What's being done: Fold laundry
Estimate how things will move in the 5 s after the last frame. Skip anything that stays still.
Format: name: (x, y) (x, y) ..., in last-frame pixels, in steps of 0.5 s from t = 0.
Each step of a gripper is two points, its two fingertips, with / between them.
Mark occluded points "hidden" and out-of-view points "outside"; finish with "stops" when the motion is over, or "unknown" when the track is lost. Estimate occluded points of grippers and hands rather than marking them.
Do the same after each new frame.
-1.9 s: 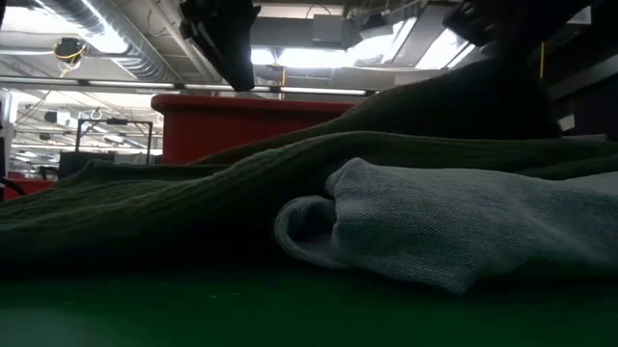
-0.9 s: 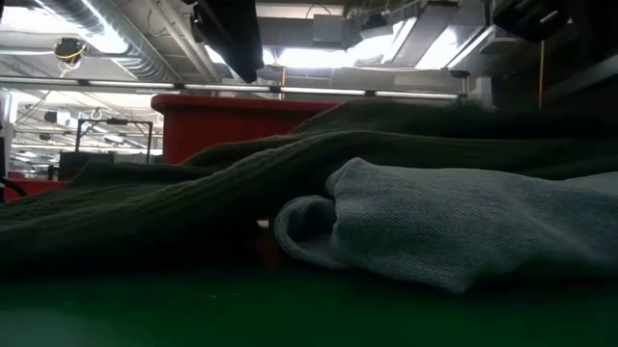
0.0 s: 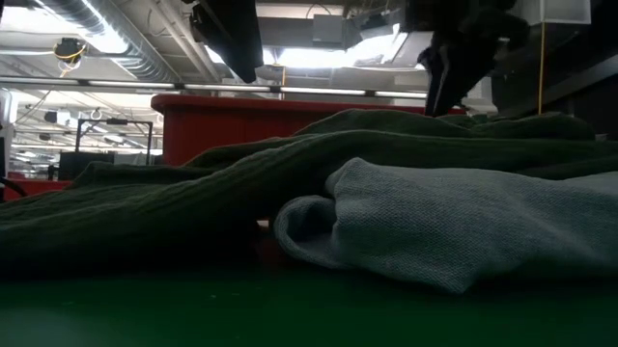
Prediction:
dark green garment: (309, 178) (309, 178) (309, 178) (310, 178) (316, 175) stops
robot's left gripper: (252, 83)/(259, 68) (253, 82)/(260, 68) (253, 82)/(260, 68) (251, 82)/(252, 70) (232, 89)/(231, 79) (241, 93)/(242, 82) (241, 109)/(239, 102) (241, 108)/(240, 101) (242, 108)/(241, 100) (244, 107)/(244, 99) (246, 106)/(246, 98)
robot's right gripper: (440, 114)/(431, 115) (444, 154)/(439, 156) (487, 160)/(480, 164) (539, 151)/(538, 151) outside outside outside outside outside (587, 79)/(583, 85) (553, 134)/(560, 136)

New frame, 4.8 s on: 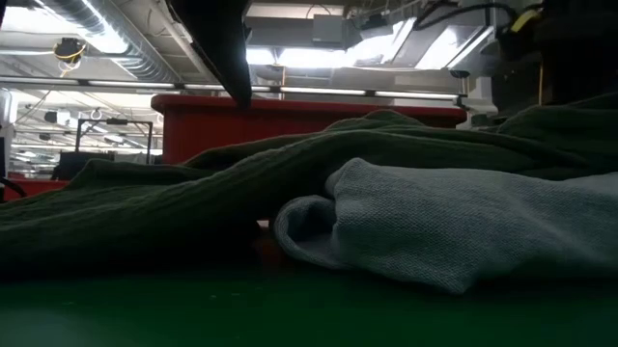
robot's left gripper: (246, 107)/(246, 98) (246, 106)/(246, 98) (249, 105)/(250, 96) (250, 105)/(250, 96) (250, 105)/(250, 96) (259, 105)/(261, 99) (336, 132)/(343, 131) (319, 166)/(321, 163) (297, 129)/(297, 128) (278, 98)/(276, 90) (254, 126)/(250, 118)
robot's right gripper: (566, 128)/(571, 130) (536, 132)/(541, 134) (534, 154)/(529, 152) (578, 159)/(577, 159) outside outside (616, 152)/(605, 150) stops

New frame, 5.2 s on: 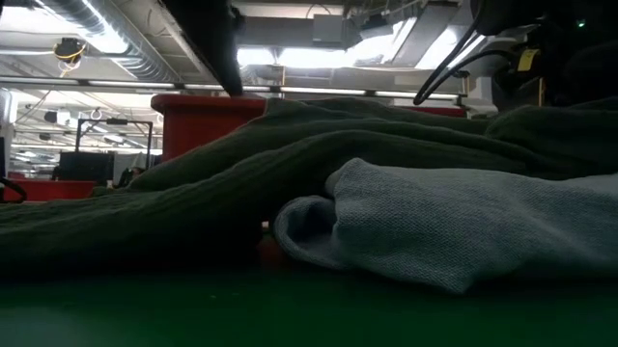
dark green garment: (314, 173) (314, 173) (314, 173) (314, 173) (314, 173) (312, 172) (309, 171) (280, 164) (275, 167) stops
robot's left gripper: (237, 97)/(232, 84) (183, 118)/(181, 118) (128, 155)/(122, 151) (176, 177)/(178, 160) (204, 160)/(210, 142) (202, 179)/(207, 161) (197, 172)/(197, 170) (74, 115)/(74, 114) (38, 146)/(38, 145) (57, 150)/(57, 149) (59, 150)/(59, 149)
robot's right gripper: (615, 152)/(604, 152) (614, 152)/(604, 152) (614, 152)/(603, 152) (612, 152)/(602, 152) (612, 152)/(602, 152) (612, 152)/(602, 152) (612, 152)/(602, 152) (613, 152)/(603, 152) (610, 135)/(601, 138) (587, 107)/(593, 112) (578, 116)/(583, 120)

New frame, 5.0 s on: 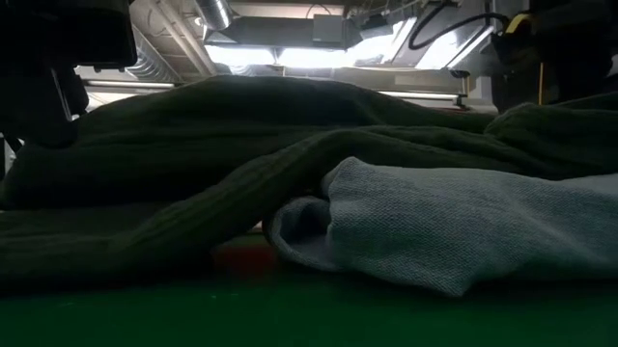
dark green garment: (275, 169) (275, 169) (275, 169) (276, 171) (278, 172) (278, 172) (278, 172) (289, 168) (289, 172) stops
robot's left gripper: (59, 150)/(59, 149) (59, 150)/(59, 149) (66, 137)/(65, 136) (87, 125)/(86, 124) (105, 139)/(96, 111) (102, 142)/(90, 108) (101, 141)/(89, 108) (101, 141)/(89, 108) (102, 141)/(89, 107) (104, 136)/(91, 101) (106, 144)/(90, 92)
robot's right gripper: (578, 116)/(583, 120) (588, 134)/(586, 135) (544, 134)/(544, 134) (528, 141)/(528, 140) (565, 140)/(563, 135) (582, 126)/(588, 128) (604, 159)/(608, 162) (534, 100)/(535, 102) (556, 105)/(556, 105) outside outside

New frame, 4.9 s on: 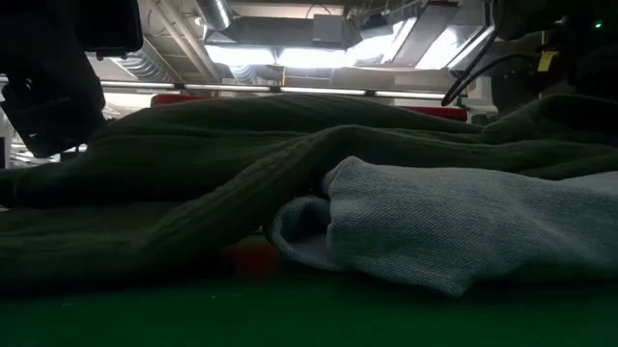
robot's left gripper: (105, 142)/(91, 95) (106, 146)/(88, 90) (106, 146)/(88, 90) (112, 146)/(96, 92) (113, 146)/(98, 92) (114, 146)/(98, 92) (114, 146)/(98, 92) (117, 137)/(102, 79) (75, 152)/(32, 99) (129, 148)/(114, 101) (157, 158)/(154, 127)
robot's right gripper: outside outside (600, 103)/(600, 107) outside outside outside outside outside outside stops

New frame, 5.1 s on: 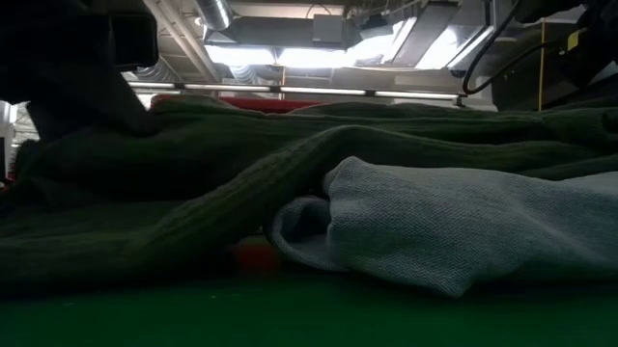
dark green garment: (279, 175) (257, 154) (260, 154) (273, 174) (273, 174) (273, 174) (274, 175) (275, 175) (276, 175) (276, 175) (264, 173)
robot's left gripper: (153, 151)/(151, 135) (46, 62)/(45, 61) outside outside (86, 135)/(78, 100) (111, 172)/(112, 128) (111, 188)/(117, 151) (133, 187)/(141, 155) (144, 184)/(151, 153) (148, 167)/(149, 164) (82, 130)/(82, 129)
robot's right gripper: outside outside outside outside outside outside outside (536, 80)/(539, 98) (532, 114)/(533, 128) (532, 155)/(533, 163) (536, 168)/(536, 174)

